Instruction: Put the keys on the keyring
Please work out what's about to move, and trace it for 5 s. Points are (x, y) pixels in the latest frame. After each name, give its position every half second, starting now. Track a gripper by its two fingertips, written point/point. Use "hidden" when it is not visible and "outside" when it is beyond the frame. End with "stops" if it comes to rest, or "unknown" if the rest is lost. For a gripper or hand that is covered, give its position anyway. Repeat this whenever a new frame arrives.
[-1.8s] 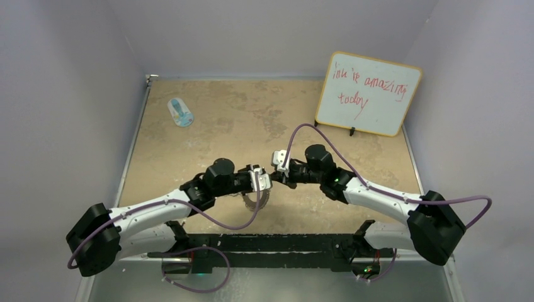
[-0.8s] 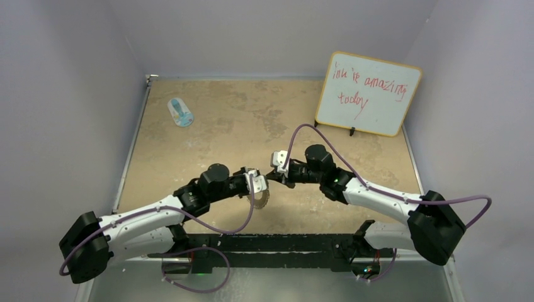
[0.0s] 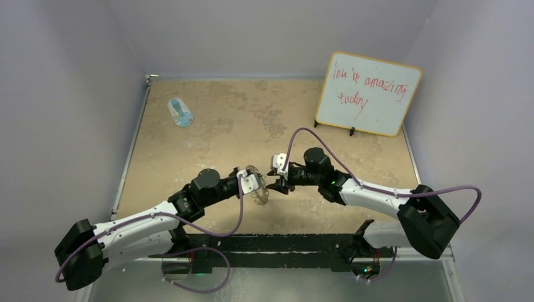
robot's right gripper: (265, 186)/(266, 175) (269, 182)/(270, 169) (265, 185)/(265, 178) (262, 185)/(262, 178) (261, 181)/(261, 181) (261, 175)/(261, 175) (265, 170)/(265, 169) (263, 177)/(263, 176) (264, 178)/(264, 177) (268, 170)/(269, 157) (265, 179)/(264, 171)

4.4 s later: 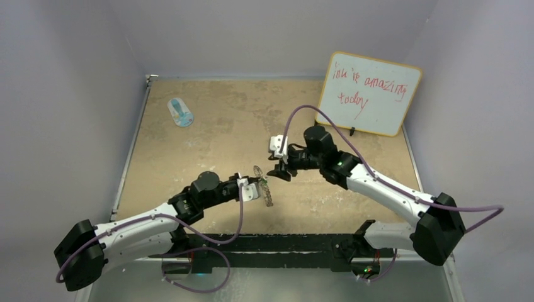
first key with green tag: (260, 181) (259, 183) (258, 186) (257, 187) (254, 190) (253, 191) (250, 193) hidden hidden hidden (248, 194)
robot's left gripper: (261, 178)/(261, 179) (259, 178)/(259, 179) (260, 179)/(260, 180) (260, 180)/(261, 181) (260, 179)/(260, 181) (260, 180)/(260, 181) (260, 180)/(261, 181) (260, 180)/(261, 181) (260, 180)/(261, 181) (260, 178)/(262, 183) (256, 167)/(259, 173)
robot's right gripper: (267, 173)/(268, 159) (265, 179)/(265, 170) (263, 180)/(262, 174) (263, 176)/(263, 176) (265, 174)/(265, 174) (264, 176)/(264, 176) (267, 184)/(268, 172) (264, 183)/(264, 173) (260, 182)/(260, 179) (261, 177)/(261, 177) (255, 169)/(255, 169)

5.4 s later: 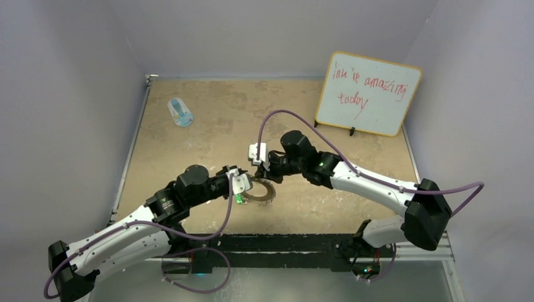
metal keyring disc with small rings: (259, 190) (258, 188) (258, 186) (257, 184) (258, 185) (258, 186) (258, 185) (256, 183) (254, 182) (257, 183) (264, 181)
first key with green tag: (239, 199) (242, 196) (245, 192) (248, 189) (249, 190) (251, 191) (251, 190) (249, 189) hidden hidden hidden
robot's left gripper: (248, 172)/(251, 178) (250, 176)/(252, 182) (250, 178)/(252, 181) (251, 176)/(252, 177) (254, 175)/(255, 177) (254, 177)/(255, 178) (252, 176)/(253, 178) (251, 177)/(251, 178) (250, 177)/(251, 178) (251, 176)/(252, 177) (273, 167)/(273, 168)
robot's right gripper: (255, 176)/(255, 176) (252, 176)/(252, 176) (251, 176)/(251, 175) (251, 175)/(251, 175) (252, 175)/(252, 175) (253, 176)/(253, 175) (255, 174)/(255, 174) (256, 175)/(256, 175) (254, 177)/(254, 174) (261, 181)/(264, 166) (276, 168)/(290, 151)

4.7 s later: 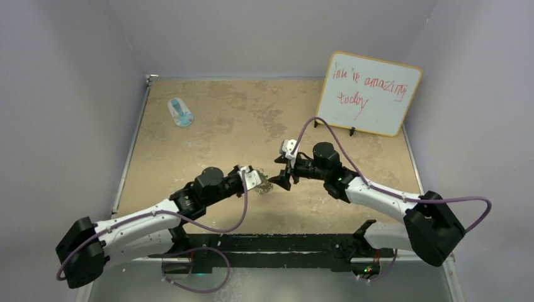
metal keyring disc with small rings: (261, 182) (267, 180) (272, 178) (271, 178) (269, 179) (262, 186) (255, 195) (256, 194) (260, 191) (261, 185) (261, 185)
first key with green tag: hidden hidden hidden hidden hidden hidden (232, 185) (233, 187) hidden (255, 159) (255, 159)
second key with green tag: (264, 176) hidden hidden hidden (281, 180) (272, 191) (261, 200) (261, 200) (261, 198) hidden hidden
key with red tag: hidden hidden hidden hidden hidden (276, 196) hidden hidden (260, 211) (255, 207) (255, 207)
robot's left gripper: (258, 173)/(259, 174) (279, 161)/(281, 167) (247, 142)/(267, 156) (221, 165)/(243, 167) (232, 171)/(250, 172) (250, 161)/(257, 162) (241, 152)/(257, 154) (228, 192)/(240, 191) (250, 172)/(254, 172) (237, 167)/(254, 169) (227, 182)/(242, 184)
robot's right gripper: (268, 179)/(274, 161) (283, 158)/(303, 145) (291, 156)/(312, 148) (280, 161)/(299, 154) (280, 171)/(292, 167) (274, 188)/(276, 187) (271, 177)/(280, 174) (268, 182)/(274, 179) (276, 188)/(279, 187) (276, 181)/(286, 177) (277, 179)/(286, 174)

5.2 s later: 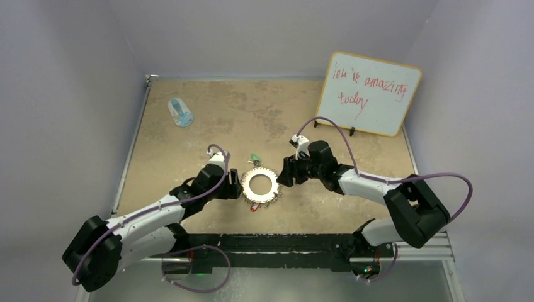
first key with green tag: (255, 159) (255, 159) (257, 157) (258, 155) (258, 154) (258, 154) (258, 154) (258, 154) (258, 154) (262, 159) (265, 167)
second key with green tag: hidden hidden hidden hidden (253, 189) (253, 191) (253, 191) (255, 191) (257, 192) (266, 191) (273, 192)
robot's left gripper: (228, 186)/(241, 188) (237, 187)/(246, 188) (241, 179)/(246, 180) (237, 173)/(248, 174) (234, 174)/(248, 175) (234, 175)/(248, 176) (234, 175)/(248, 176) (234, 175)/(248, 176) (234, 174)/(248, 175) (239, 166)/(252, 170) (249, 171)/(256, 180)
robot's right gripper: (277, 180)/(286, 174) (276, 184)/(284, 179) (272, 185)/(276, 184) (271, 182)/(278, 177) (259, 196)/(265, 193) (256, 199)/(262, 196) (258, 197)/(262, 195) (263, 198)/(264, 197) (266, 195)/(266, 194) (269, 191)/(269, 191) (275, 185)/(275, 185)

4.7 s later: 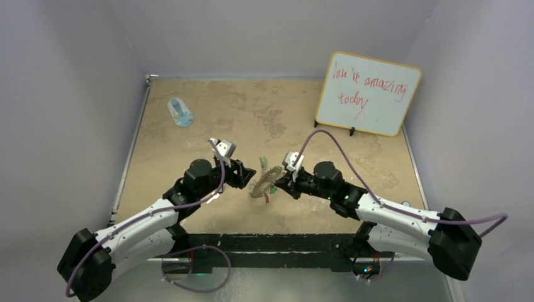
metal keyring disc with small rings: (266, 182) (267, 188) (265, 199) (265, 200) (264, 198) (264, 195) (264, 192) stops
first key with green tag: (264, 163) (266, 171) (268, 182) (270, 184) (270, 183) (266, 184) (261, 185) (260, 185) (259, 185) (259, 183) (258, 180)
robot's left gripper: (243, 164)/(255, 171) (252, 175)/(256, 184) (263, 183)/(264, 192) (266, 187)/(266, 189) (264, 180)/(265, 187) (261, 182)/(263, 189) (262, 180)/(264, 187) (264, 184)/(264, 185) (262, 181)/(264, 187) (263, 180)/(264, 185) (264, 181)/(264, 182)
robot's right gripper: (274, 182)/(274, 182) (273, 190)/(273, 190) (268, 190)/(268, 190) (268, 190)/(268, 190) (267, 188)/(267, 188) (265, 186)/(265, 186) (262, 185)/(262, 185) (263, 185)/(263, 185) (262, 184)/(262, 184) (261, 184)/(261, 184) (262, 183)/(262, 179)

